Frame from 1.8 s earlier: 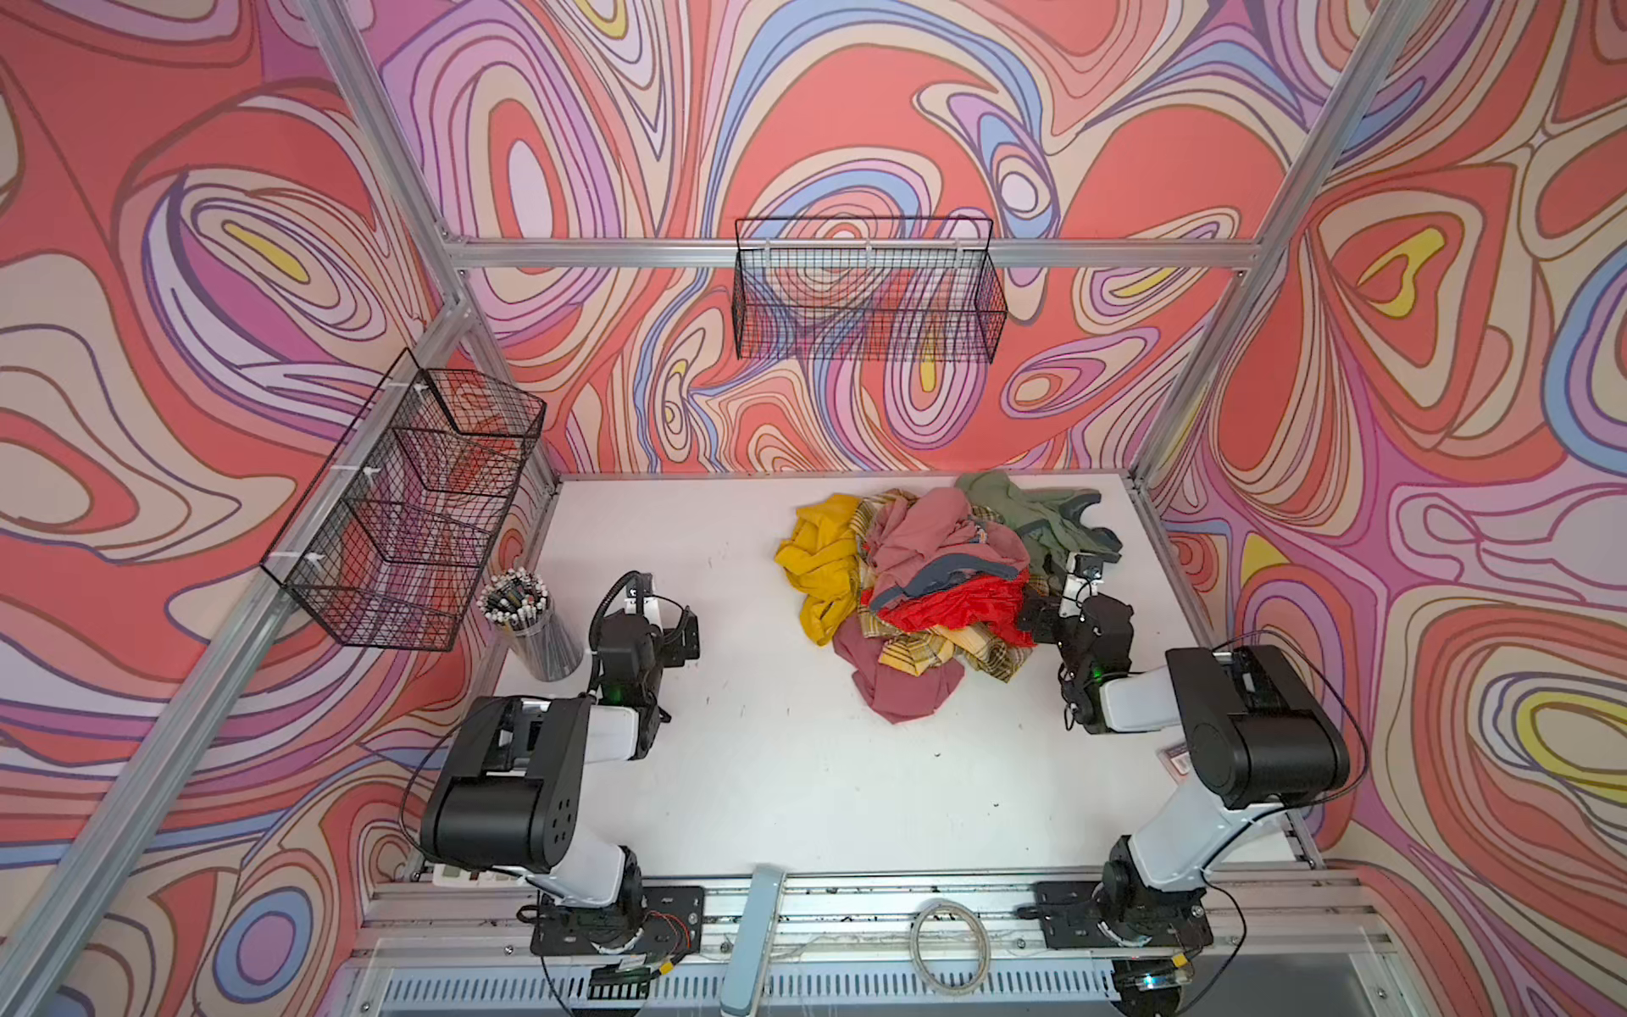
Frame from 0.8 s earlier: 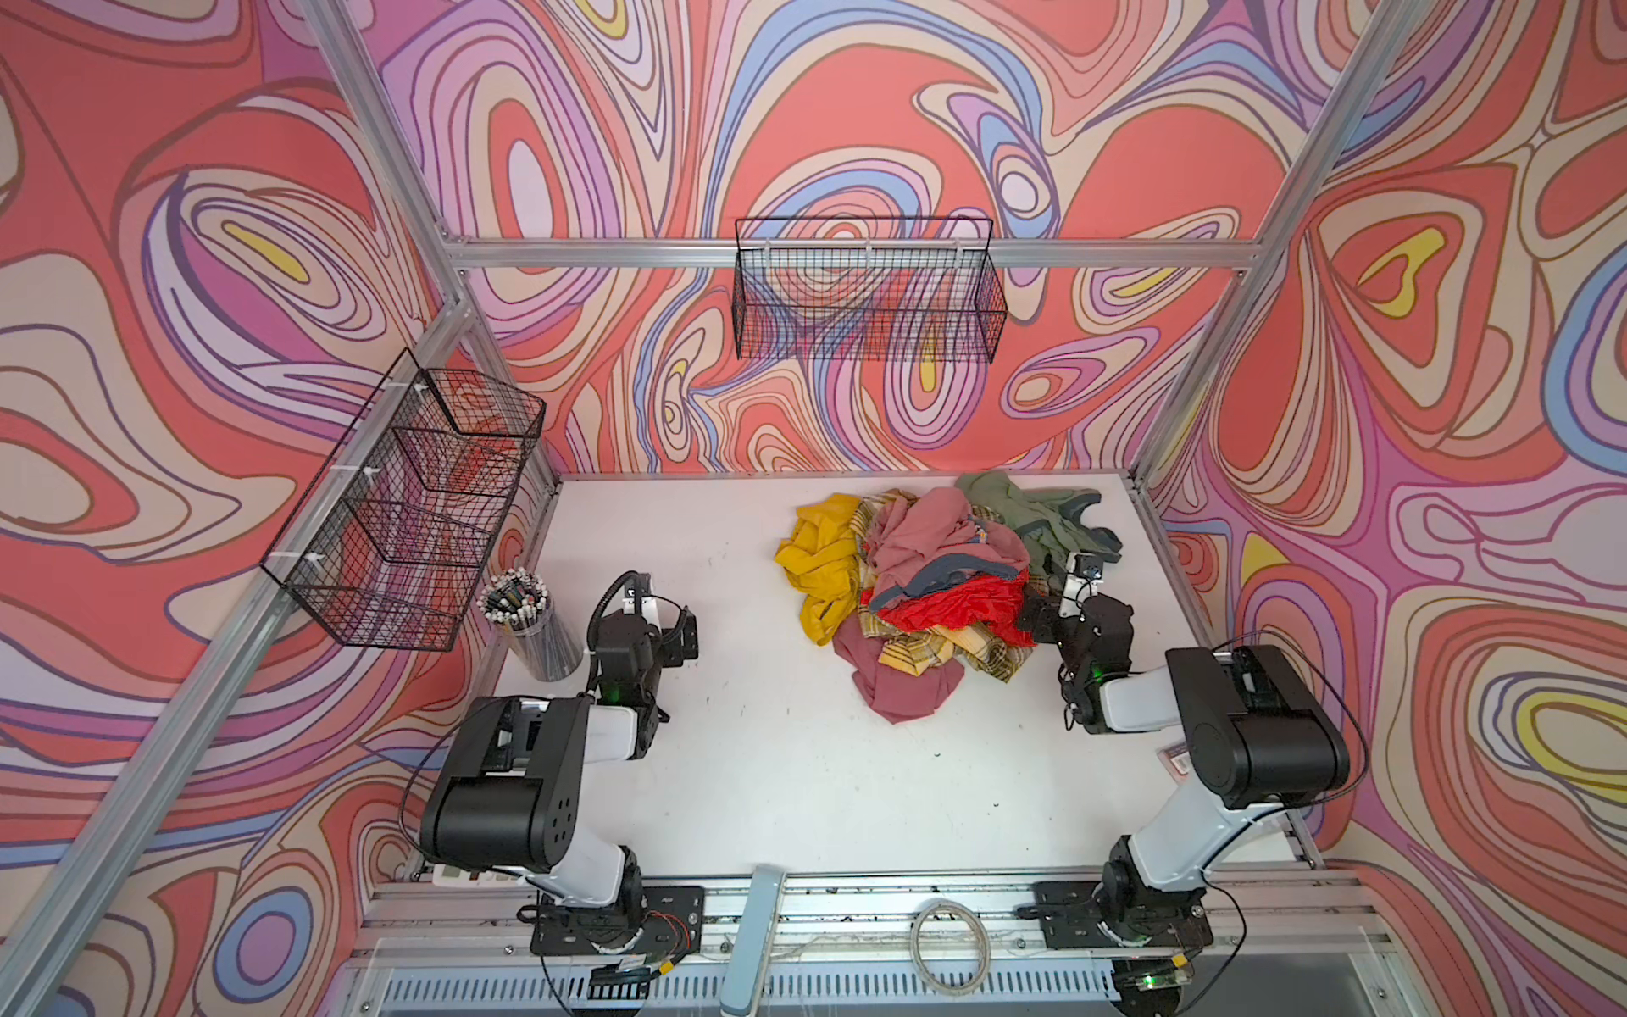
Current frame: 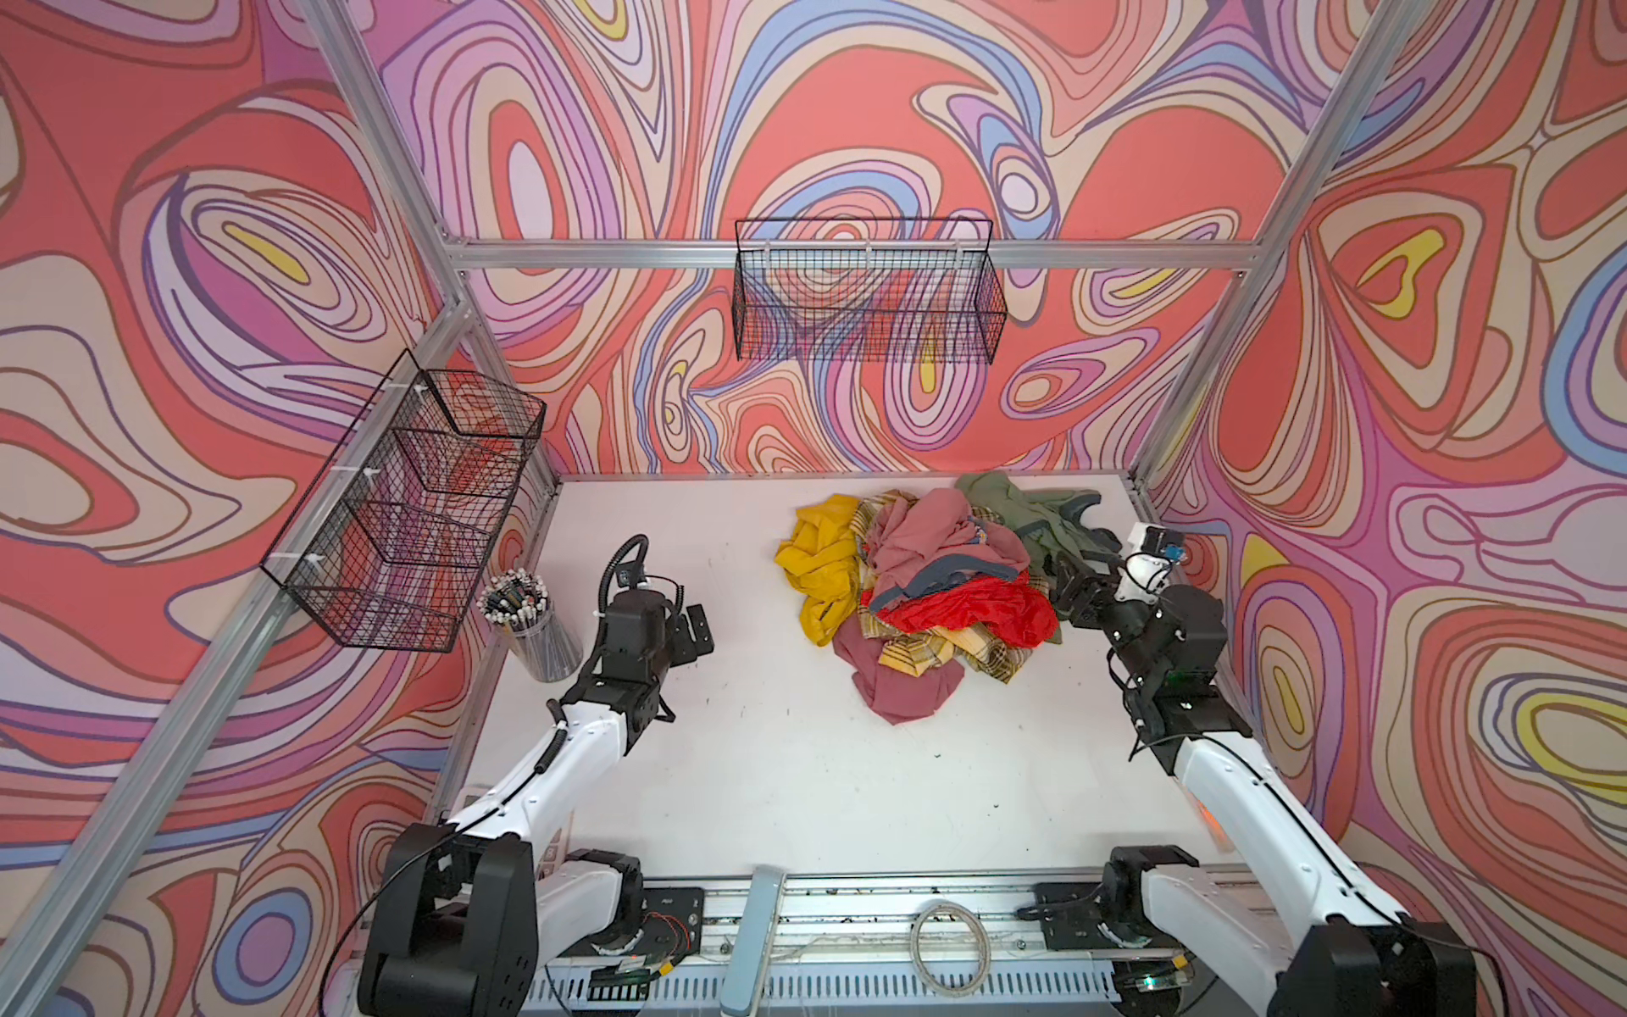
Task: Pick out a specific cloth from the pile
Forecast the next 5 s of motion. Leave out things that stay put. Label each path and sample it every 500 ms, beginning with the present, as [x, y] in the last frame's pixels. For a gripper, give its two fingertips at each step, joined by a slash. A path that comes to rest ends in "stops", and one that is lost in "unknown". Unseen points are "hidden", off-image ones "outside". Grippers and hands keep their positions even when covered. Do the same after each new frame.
maroon cloth: [895, 671] [895, 671] [895, 671] [895, 671] [889, 665] [883, 658] [879, 650] [874, 639] [875, 635] [879, 629] [882, 618]
robot's left gripper: [637, 627]/[697, 611] [641, 659]/[701, 638] [624, 667]/[684, 641] [623, 671]/[683, 644] [621, 671]/[681, 644] [618, 674]/[679, 647] [620, 678]/[681, 651] [626, 679]/[686, 653] [655, 681]/[713, 663] [718, 648]/[777, 651] [819, 602]/[867, 620]
robot's right gripper: [1058, 554]/[1107, 559] [943, 630]/[990, 610] [876, 707]/[908, 678] [880, 722]/[909, 697] [877, 710]/[901, 688] [870, 706]/[892, 685] [890, 689]/[891, 688] [893, 649]/[895, 648] [886, 629]/[887, 629] [903, 582]/[904, 582] [908, 579]/[910, 579]

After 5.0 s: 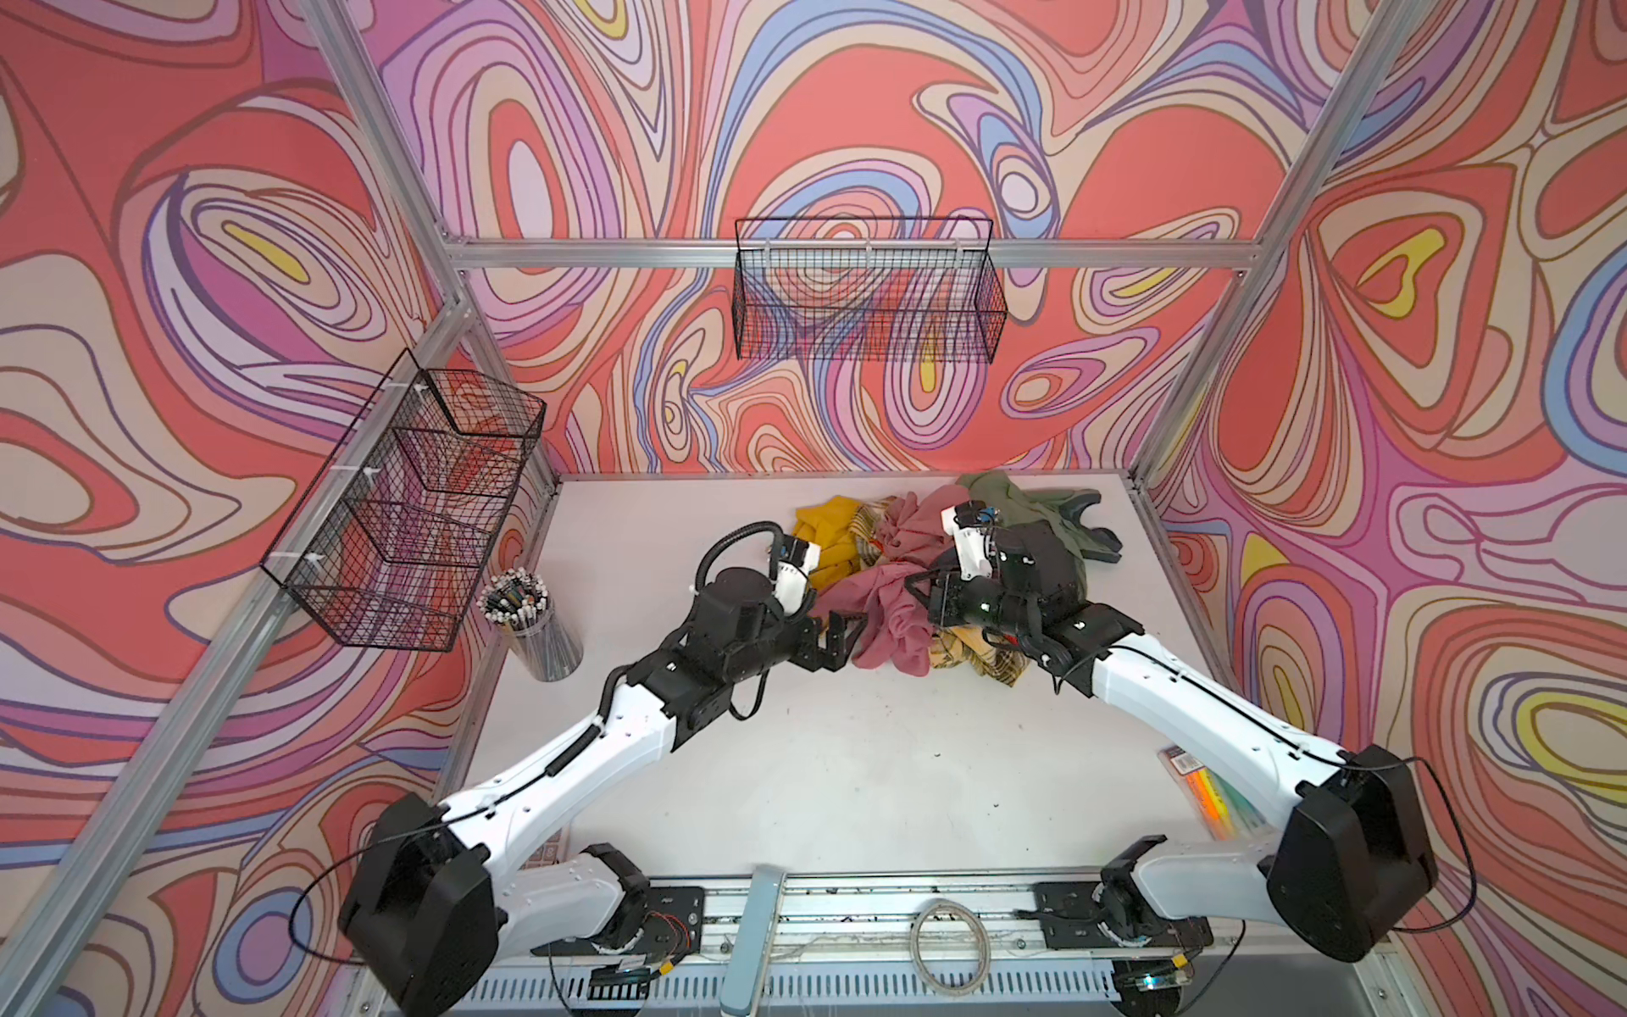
maroon cloth: [882, 618] [894, 626] [898, 638] [878, 639] [848, 636] [754, 647] [705, 660] [711, 672] stops
robot's left gripper: [819, 602]/[867, 620] [895, 617]/[934, 634] [921, 609]/[922, 610] [904, 574]/[905, 574] [842, 546]/[844, 547] [731, 533]/[733, 533] [666, 552]/[668, 552] [697, 587]/[699, 587] [707, 647]/[709, 646] [667, 677]/[669, 677] [651, 703]/[660, 699]
robot's right gripper: [908, 579]/[910, 579] [919, 578]/[920, 578] [930, 580]/[944, 582] [953, 567]/[1000, 575] [967, 591]/[1017, 600] [991, 581]/[1046, 591] [997, 587]/[1053, 597] [997, 590]/[1054, 600] [994, 596]/[1049, 606] stops

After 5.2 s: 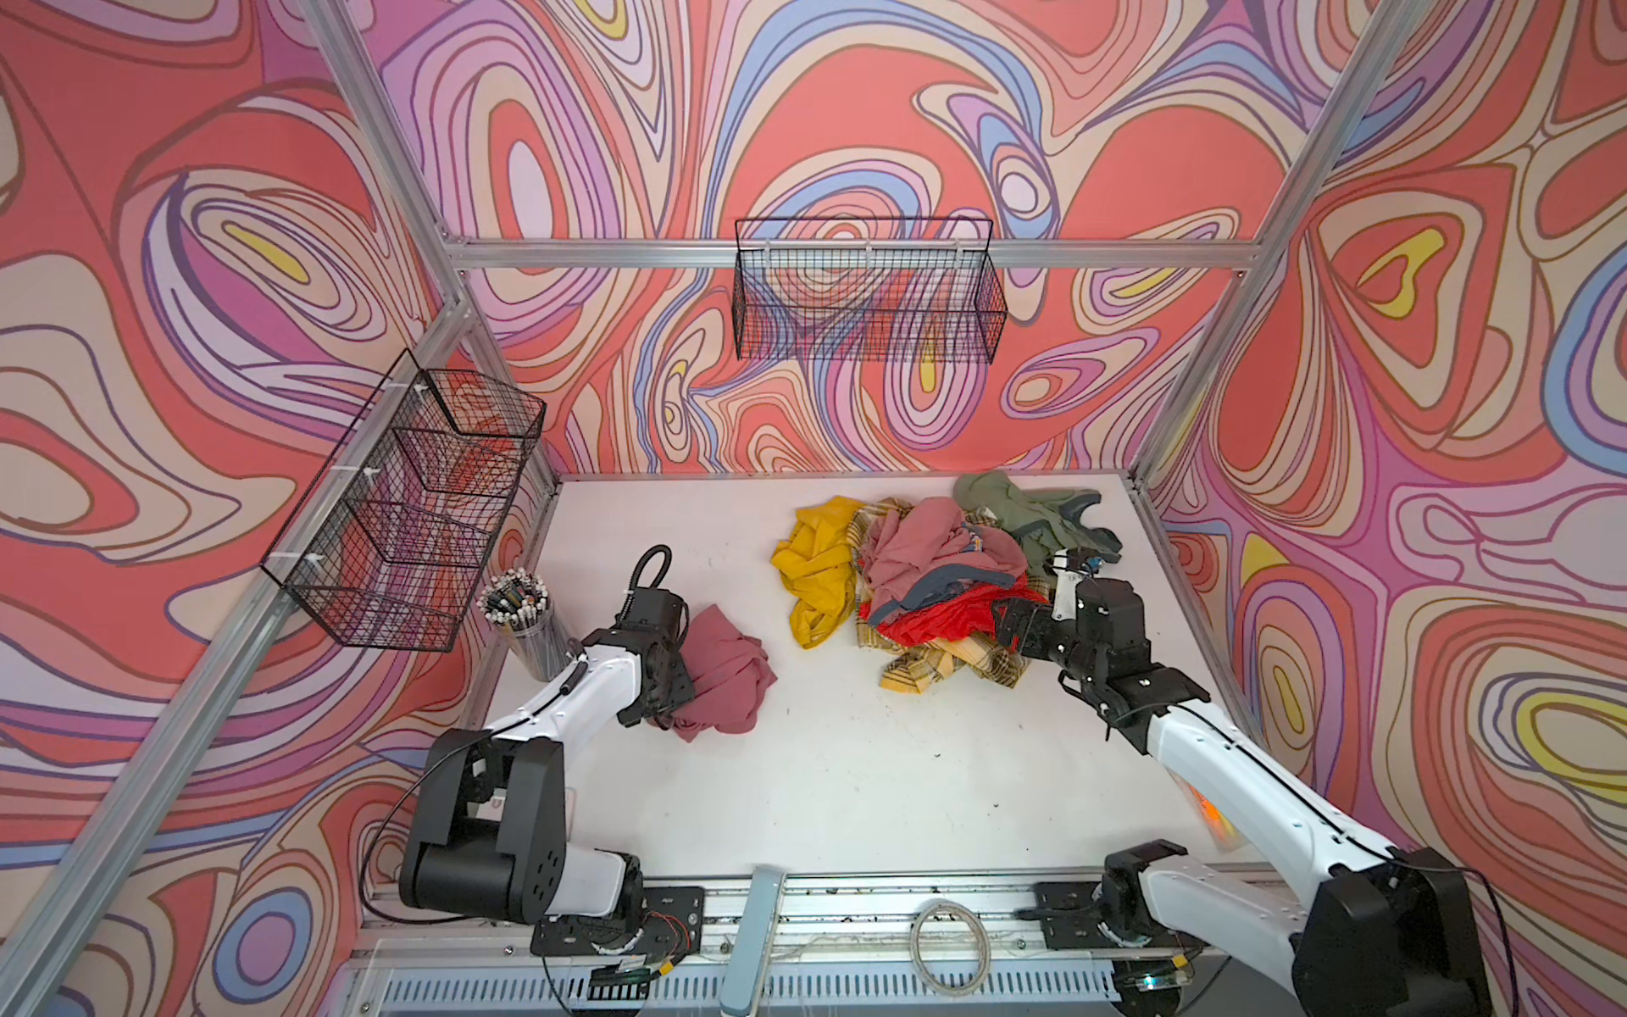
maroon cloth: [714, 671] [708, 672] [704, 674] [714, 689] [710, 700] [703, 668] [676, 582] [673, 579] [671, 590] stops
robot's left gripper: [642, 707]/[676, 693] [637, 671]/[704, 660] [699, 662]/[758, 682] [720, 664]/[774, 686] [737, 682]/[739, 682] [716, 636]/[722, 636] [667, 570]/[674, 571] [665, 544]/[672, 544] [678, 565]/[683, 565] [689, 588]/[695, 588] [678, 598]/[721, 595]
robot's right gripper: [994, 603]/[1049, 613] [997, 603]/[1053, 612] [999, 606]/[1058, 614] [1008, 605]/[1069, 611] [1008, 606]/[1069, 610] [1007, 604]/[1068, 609] [1008, 602]/[1068, 608] [1012, 601]/[1075, 604] [1020, 599]/[1085, 600] stops

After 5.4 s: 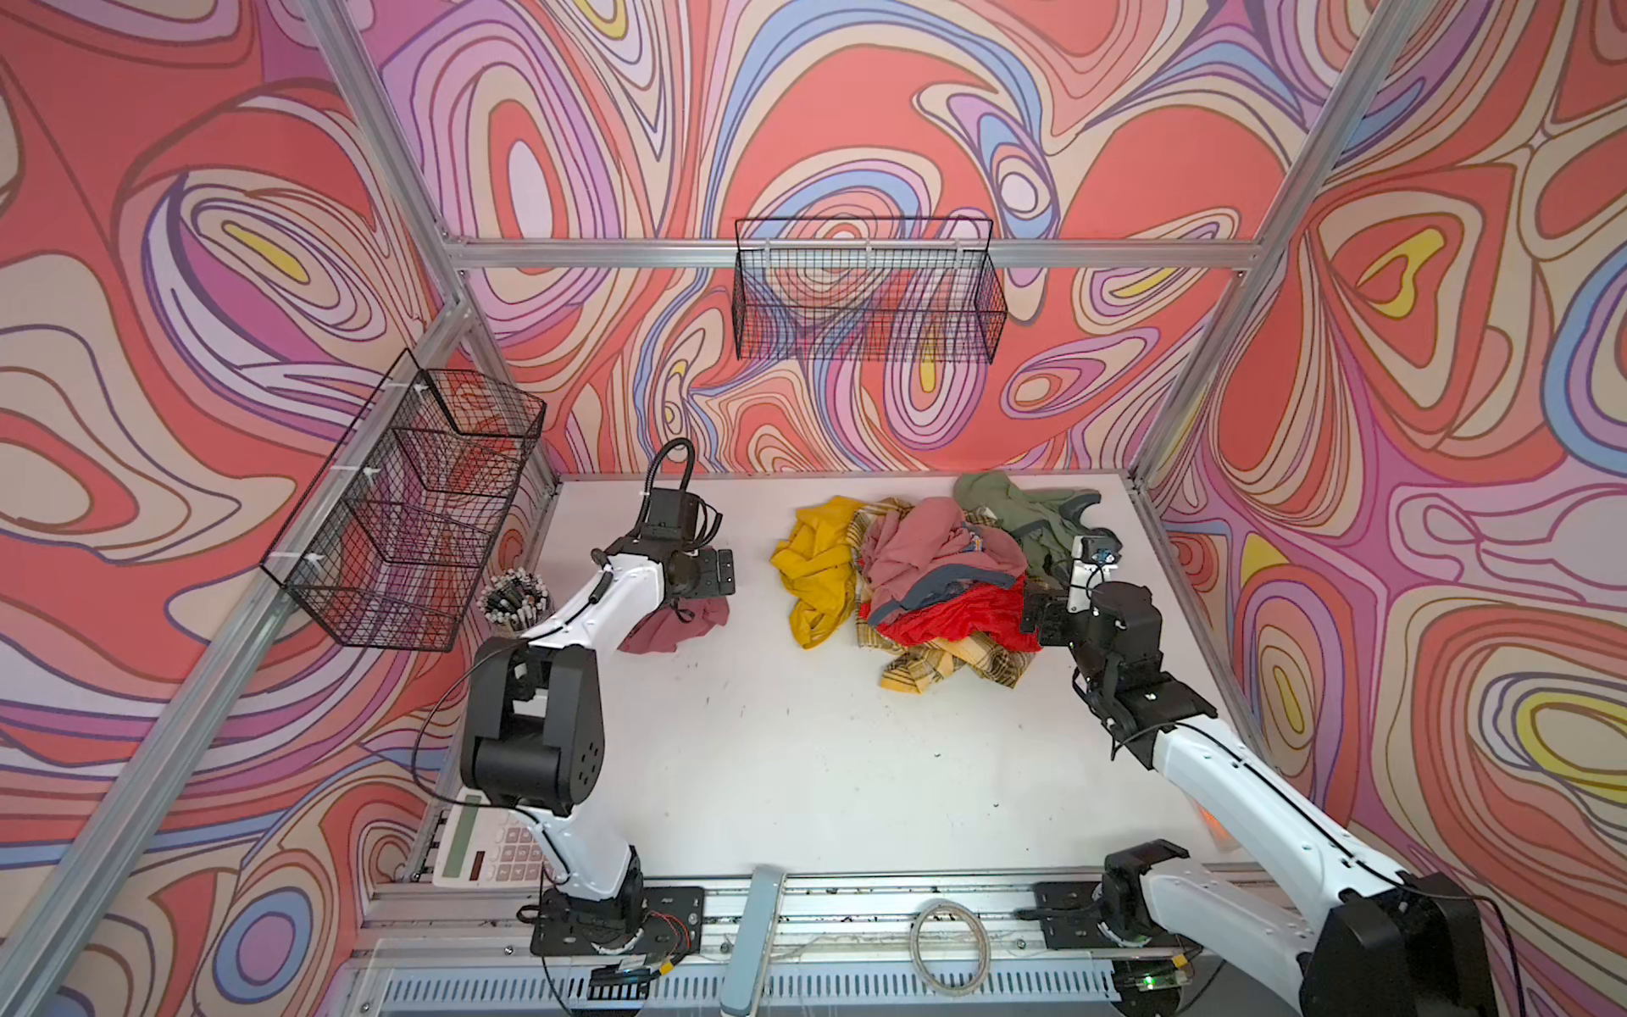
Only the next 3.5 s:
robot's left gripper: [667, 582]/[726, 576] [640, 609]/[704, 602] [621, 614]/[686, 604] [607, 627]/[672, 618] [596, 638]/[659, 627] [616, 613]/[677, 607] stops

